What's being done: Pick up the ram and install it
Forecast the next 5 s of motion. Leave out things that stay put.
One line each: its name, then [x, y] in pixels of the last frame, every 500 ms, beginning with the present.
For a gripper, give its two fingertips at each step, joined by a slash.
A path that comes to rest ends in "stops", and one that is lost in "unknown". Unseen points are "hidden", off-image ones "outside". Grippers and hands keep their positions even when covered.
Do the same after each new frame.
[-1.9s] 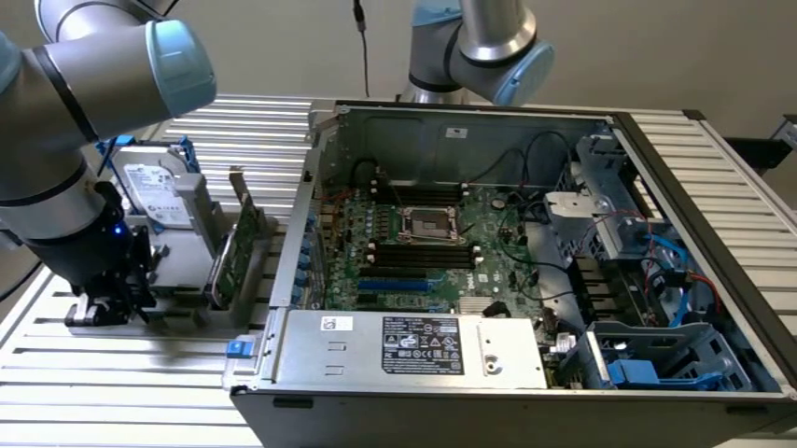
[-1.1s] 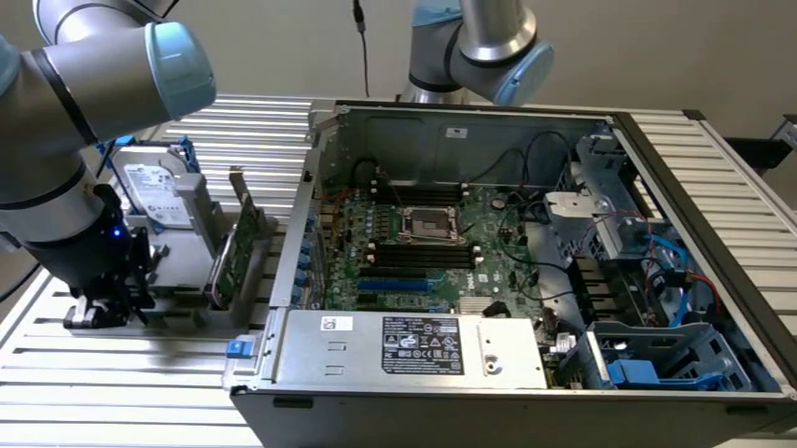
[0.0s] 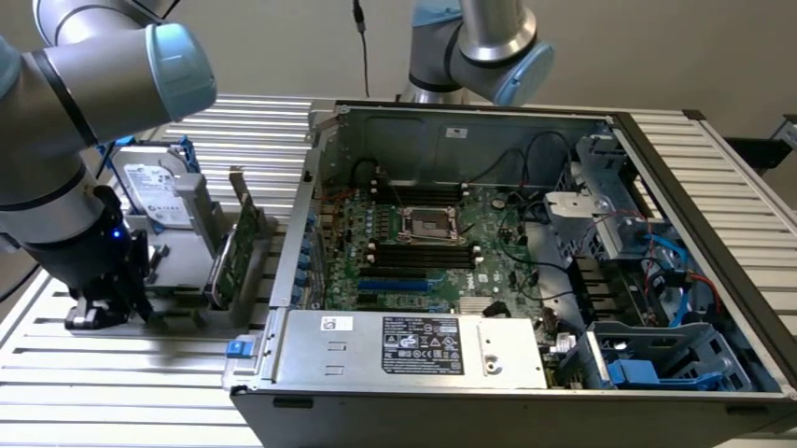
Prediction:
green RAM stick: [133, 319] [133, 319] [133, 319] [133, 319] [132, 318] [129, 313] [124, 305] [119, 294] [115, 284] [116, 273] [119, 262]
gripper: [142, 309]/[136, 323] [139, 315]/[138, 318] [139, 315]/[138, 318] [138, 315]/[137, 318] [137, 315]/[136, 317] [134, 311]/[133, 314] [128, 304]/[127, 307] [121, 295]/[119, 298] [116, 284]/[115, 287] [119, 272]/[117, 275] [123, 261]/[121, 264]

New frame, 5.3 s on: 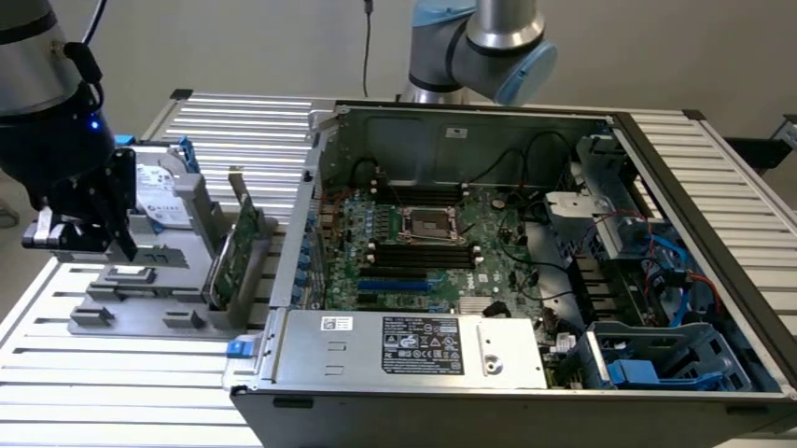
green RAM stick: [121, 255] [123, 248] [126, 240] [131, 233] [139, 228] [147, 222] [155, 217] [165, 211] [179, 204] [199, 196] [221, 187]
gripper: [125, 254]/[123, 257] [129, 245]/[128, 248] [135, 238]/[133, 241] [140, 231]/[138, 233] [147, 221]/[145, 224] [157, 217]/[155, 220] [167, 214]/[165, 217] [177, 210]/[176, 212] [192, 202]/[190, 205] [213, 191]/[211, 194] [235, 184]/[234, 186]

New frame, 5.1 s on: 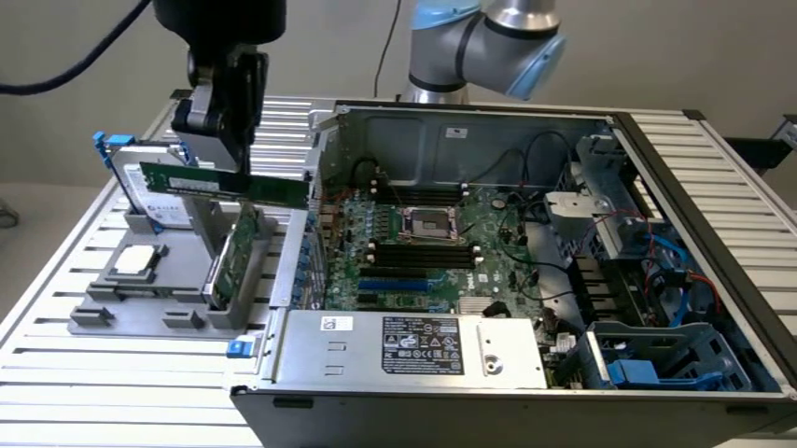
green RAM stick: [225, 185] [250, 183] [274, 180] [299, 177] [325, 175] [352, 172] [368, 170] [376, 168] [386, 170] [397, 169] [413, 165]
gripper: [240, 183]/[239, 185] [264, 179]/[263, 182] [287, 177]/[287, 179] [312, 174]/[311, 176] [339, 173]/[339, 176] [366, 171]/[366, 174] [380, 164]/[380, 167] [388, 165]/[388, 168] [396, 169]/[396, 172] [409, 168]/[409, 171] [425, 162]/[425, 165]

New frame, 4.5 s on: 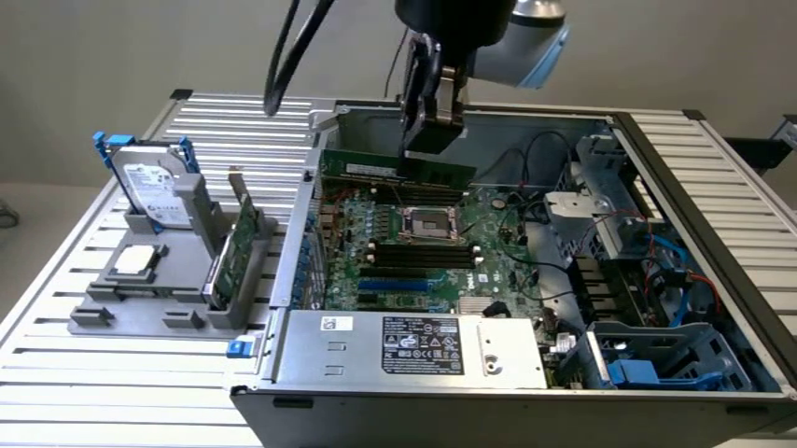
green RAM stick: [397, 169] [413, 165] [424, 163] [430, 163] [436, 163] [441, 163] [444, 165] [442, 170] [441, 175] [438, 179] [436, 183]
gripper: [409, 168]/[409, 171] [425, 162]/[425, 165] [436, 161]/[437, 163] [447, 159]/[447, 161] [451, 158]/[451, 160] [451, 160]/[452, 162] [452, 163]/[453, 166] [452, 169]/[453, 171] [448, 174]/[448, 176] [442, 179]/[443, 181] [440, 182]/[441, 184]

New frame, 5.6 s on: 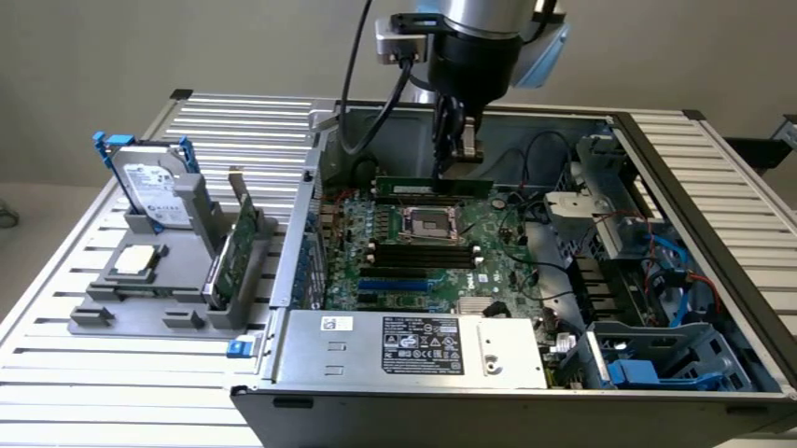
green RAM stick: [433, 188] [433, 191] [433, 193] [432, 192] [433, 192] [433, 193] [433, 193] [433, 193] [433, 194] [433, 198] [432, 204]

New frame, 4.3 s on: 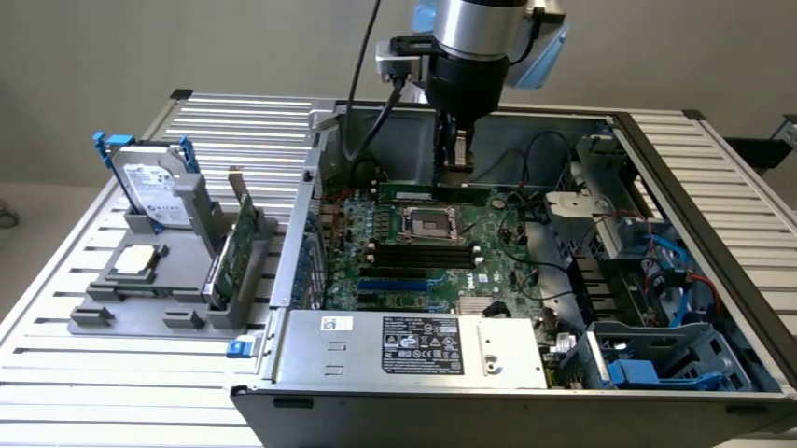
green RAM stick: [433, 195] [433, 202] [432, 209] [431, 217] [431, 225] [430, 234] [429, 241] [428, 245] [427, 249] stops
gripper: [439, 192]/[439, 194] [438, 197]/[438, 199] [438, 208]/[438, 210] [438, 222]/[438, 224] [437, 229]/[437, 231] [436, 233]/[436, 235] [435, 238]/[435, 240] [434, 242]/[434, 245] stops

